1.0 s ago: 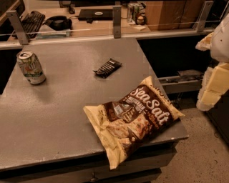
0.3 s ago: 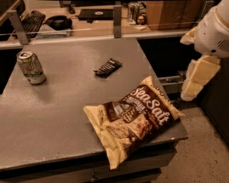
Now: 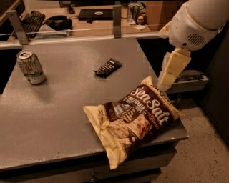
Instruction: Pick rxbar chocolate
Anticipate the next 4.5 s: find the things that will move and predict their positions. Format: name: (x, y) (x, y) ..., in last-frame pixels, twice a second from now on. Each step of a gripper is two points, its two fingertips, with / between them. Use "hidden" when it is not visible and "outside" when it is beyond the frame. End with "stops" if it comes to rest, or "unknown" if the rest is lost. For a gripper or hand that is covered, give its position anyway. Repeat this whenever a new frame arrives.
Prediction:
black rxbar chocolate bar: (108, 68) (108, 68) (108, 68) (108, 68) (108, 68) (108, 68) (107, 69) (108, 64) (108, 59) (107, 55)
robot gripper: (161, 88)/(159, 35) (131, 81)/(132, 32) (109, 77)/(114, 35) (101, 81)/(109, 44) (98, 82)/(110, 51) (99, 80)/(111, 60) (101, 75)/(107, 65) (103, 71)/(107, 60) (105, 66)/(108, 55) (104, 61)/(107, 49)

